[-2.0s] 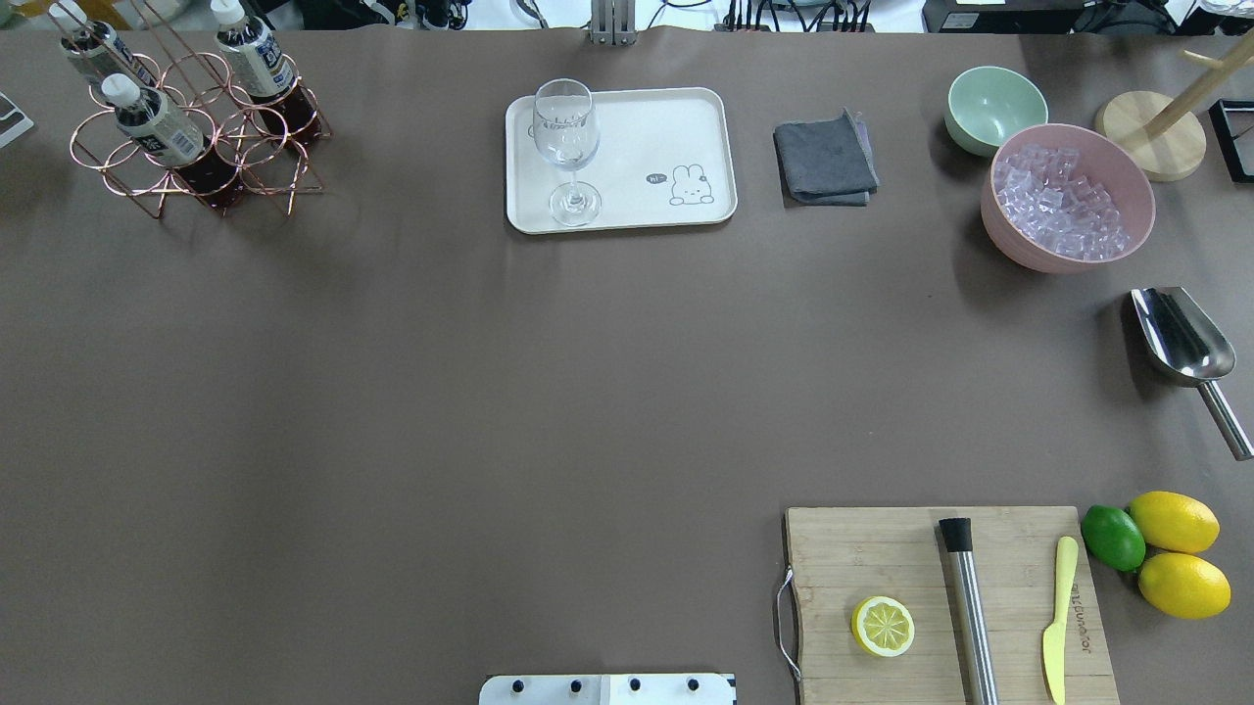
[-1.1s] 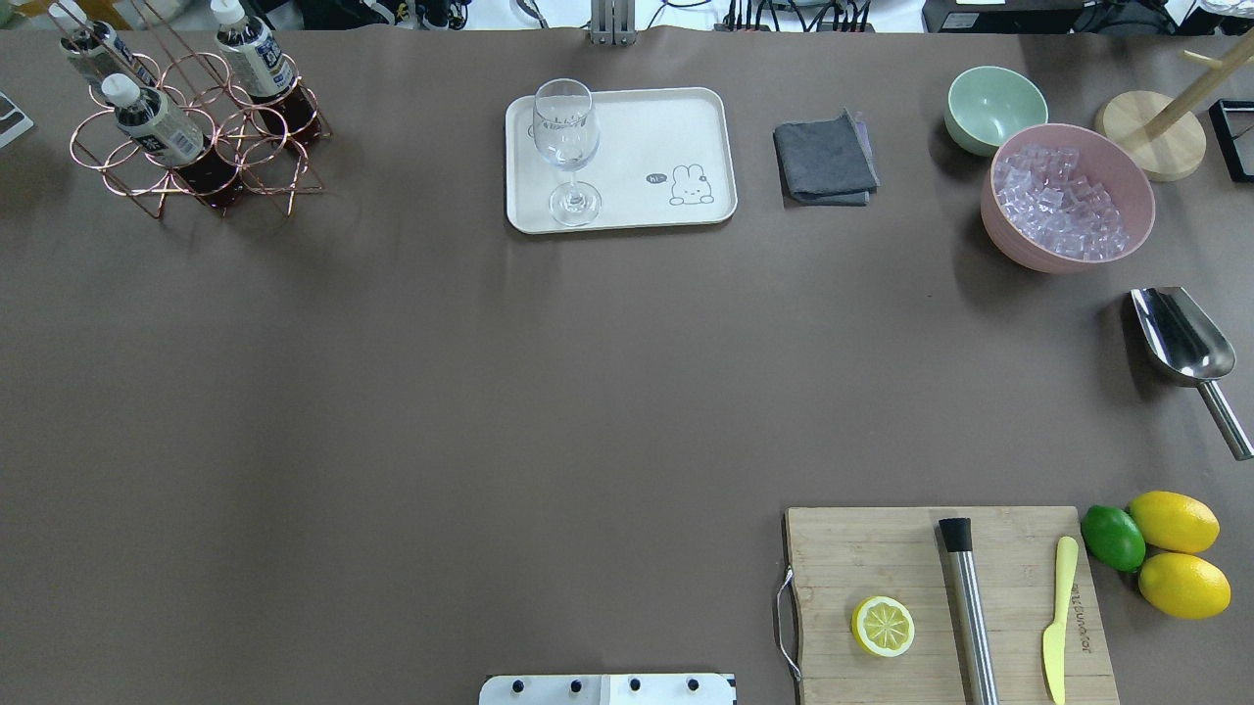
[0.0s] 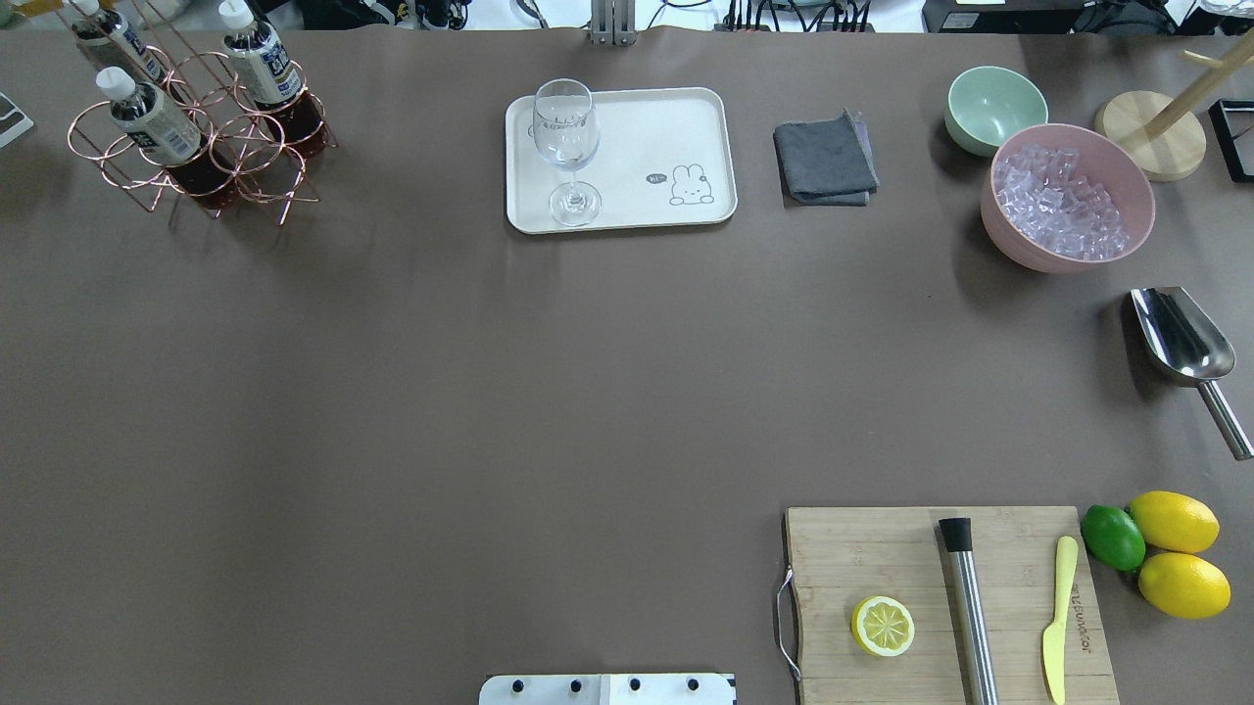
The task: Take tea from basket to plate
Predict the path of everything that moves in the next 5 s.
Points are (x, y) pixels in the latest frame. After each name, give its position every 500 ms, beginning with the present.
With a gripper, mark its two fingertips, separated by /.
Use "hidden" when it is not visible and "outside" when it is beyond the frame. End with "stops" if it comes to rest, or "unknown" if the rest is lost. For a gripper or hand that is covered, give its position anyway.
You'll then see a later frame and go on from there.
copper wire basket: (196, 123) (191, 152) (186, 180) (205, 206) (281, 228) (360, 254) (456, 309) (537, 351) (571, 354) (596, 360) (603, 371)
tea bottle with white cap: (274, 80) (280, 103) (286, 127) (313, 151) (391, 179) (470, 210) (558, 260) (630, 296) (653, 290) (669, 288) (670, 296)
tea bottle with white cap: (169, 139) (159, 164) (150, 190) (168, 217) (251, 247) (337, 282) (440, 337) (528, 381) (563, 385) (588, 391) (595, 401)
tea bottle with white cap: (122, 61) (104, 79) (87, 97) (99, 117) (184, 143) (270, 174) (369, 248) (452, 306) (483, 318) (504, 330) (507, 346)
robot's left gripper: outside outside outside (59, 18)/outside (162, 89)/(172, 60) (270, 130)/(281, 100) (392, 190)/(400, 160) (506, 269)/(511, 240) (548, 279)/(550, 250) (564, 279)/(561, 250) (561, 284)/(557, 256)

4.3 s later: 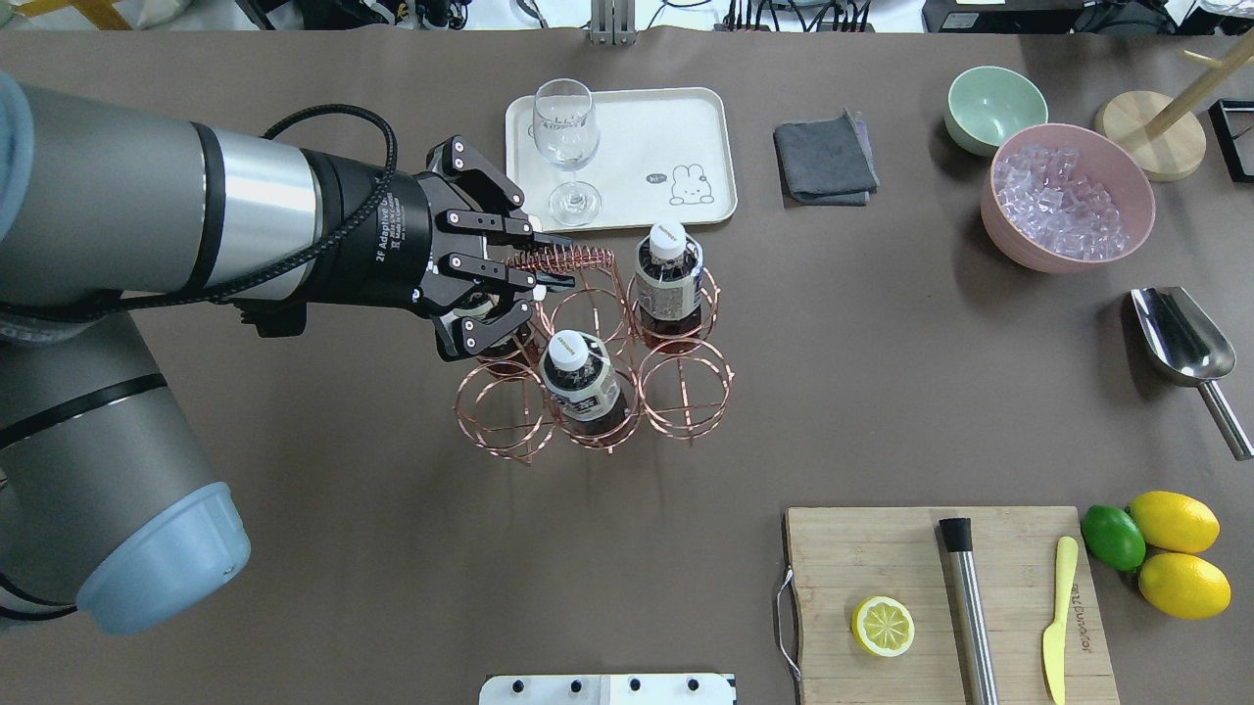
copper wire basket: (594, 356) (601, 367) (608, 377) (606, 389) (598, 401) (589, 413) (604, 410) (619, 405) stops
tea bottle with white cap: (668, 286) (670, 293) (671, 300) (668, 314) (662, 333) (655, 352) (666, 341) (676, 329) stops
tea bottle with white cap: (586, 388) (592, 397) (599, 407) (597, 419) (589, 434) (581, 448) (598, 441) (613, 433) stops
tea bottle with white cap: (504, 325) (506, 340) (508, 356) (504, 368) (495, 378) (485, 388) (503, 388) (519, 386) stops
robot's left gripper: (564, 278)/(563, 249) (561, 283)/(557, 255) (555, 288)/(551, 261) (559, 299)/(555, 273) (572, 311)/(568, 285) (578, 326)/(574, 300) (584, 332)/(580, 307) stops
robot's right gripper: outside outside outside (1106, 197)/(1186, 209) (967, 165)/(1048, 191) (897, 156)/(980, 191) (826, 149)/(908, 191) (776, 145)/(856, 192) (670, 202)/(746, 256) (640, 262)/(713, 313) (647, 271)/(702, 308)

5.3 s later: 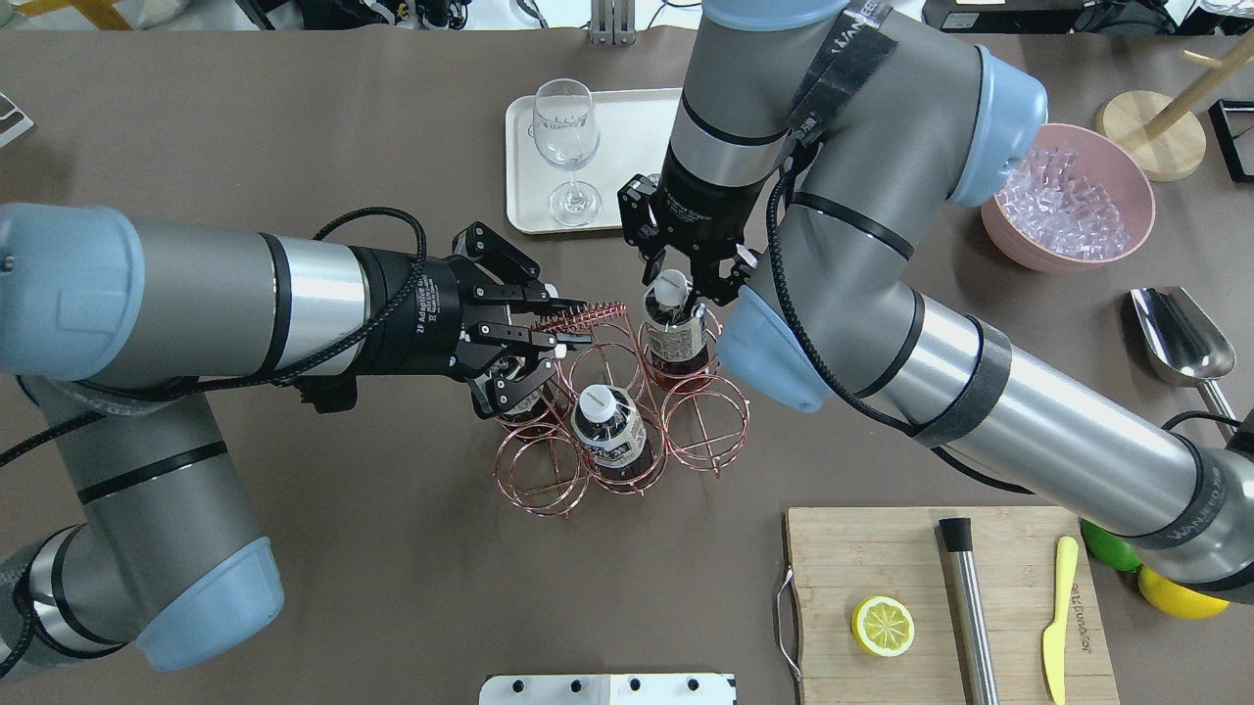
copper wire basket: (619, 405) (619, 404) (619, 404) (619, 402) (616, 409) (618, 405) (631, 399) (634, 386) (589, 354) (540, 323) (462, 295)
tea bottle with white cap: (676, 329) (673, 328) (671, 327) (653, 317) (686, 316) (711, 279) (708, 176) (689, 126) (694, 123) stops
tea bottle with white cap: (613, 433) (613, 432) (613, 431) (613, 427) (608, 436) (611, 432) (622, 427) (623, 414) (574, 385) (522, 356) (443, 327)
tea bottle with white cap: (519, 386) (519, 386) (519, 386) (519, 384) (518, 386) (520, 385) (530, 379) (529, 364) (477, 328) (423, 292) (350, 253)
robot's left gripper: (584, 335)/(580, 309) (583, 335)/(579, 309) (583, 335)/(579, 309) (584, 335)/(580, 309) (585, 334)/(581, 308) (587, 333)/(583, 307) (589, 331)/(585, 305) (591, 325)/(586, 298) (542, 288)/(539, 260) (411, 216)/(412, 188) (301, 168)/(304, 139)
robot's right gripper: (650, 279)/(690, 307) (652, 289)/(679, 308) (637, 285)/(665, 304) (623, 281)/(656, 301) (663, 281)/(700, 299) (715, 207)/(754, 222) (694, 119)/(730, 131) (676, 72)/(708, 82) (688, 68)/(717, 76) stops

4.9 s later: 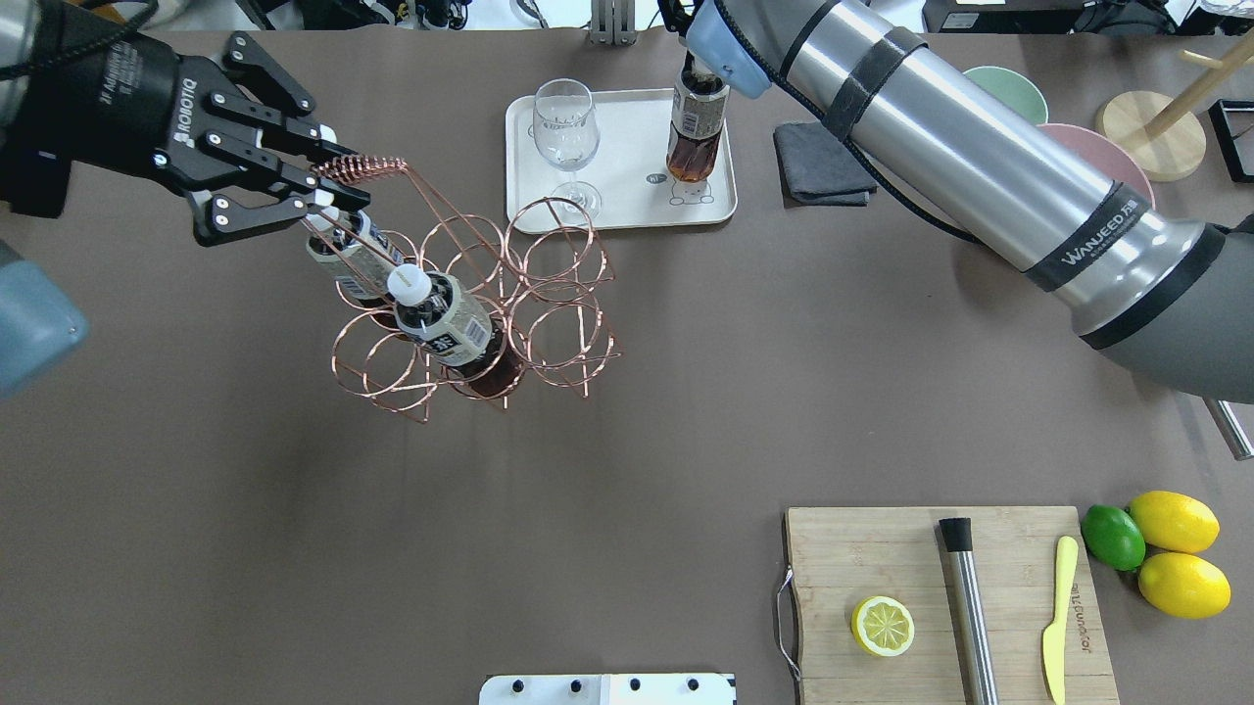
copper wire basket: (472, 300) (434, 282) (418, 292) (375, 289) (320, 268) (246, 202) (199, 170) (166, 140) (149, 117) (127, 114) (124, 117)
tea bottle with white cap: (455, 331) (411, 316) (391, 322) (344, 310) (284, 283) (207, 218) (159, 185) (126, 157) (102, 136) (76, 133) (76, 136)
tea bottle with white cap: (359, 260) (324, 231) (333, 222) (303, 208) (253, 182) (170, 124) (120, 100) (77, 75) (55, 60) (31, 62) (30, 66)
robot's left gripper: (314, 175)/(317, 147) (297, 167)/(301, 138) (303, 170)/(309, 141) (282, 170)/(292, 142) (197, 126)/(208, 99) (103, 57)/(112, 31) (29, 6)/outside outside outside outside outside
robot's right gripper: (689, 64)/(717, 71) (676, 69)/(704, 76) (664, 69)/(707, 79) (644, 50)/(717, 67) (750, 43)/(834, 57) (1043, 116)/(1132, 122) outside outside outside stops

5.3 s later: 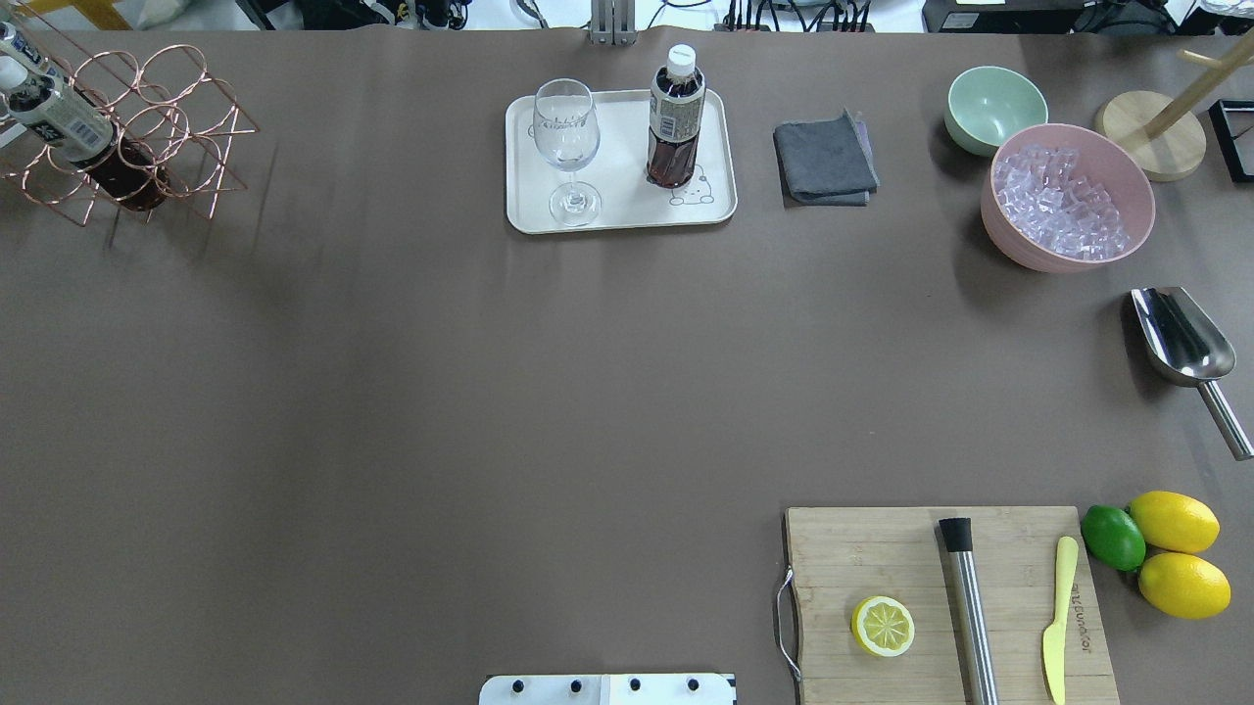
copper wire basket: (125, 114) (129, 121) (133, 128) (136, 134) (141, 138) stops
tea bottle with white cap: (80, 133) (85, 140) (90, 146) (97, 152) (108, 155) (119, 157) stops
tea bottle with white cap: (33, 65) (41, 74) (48, 83) (54, 92) (56, 97) stops

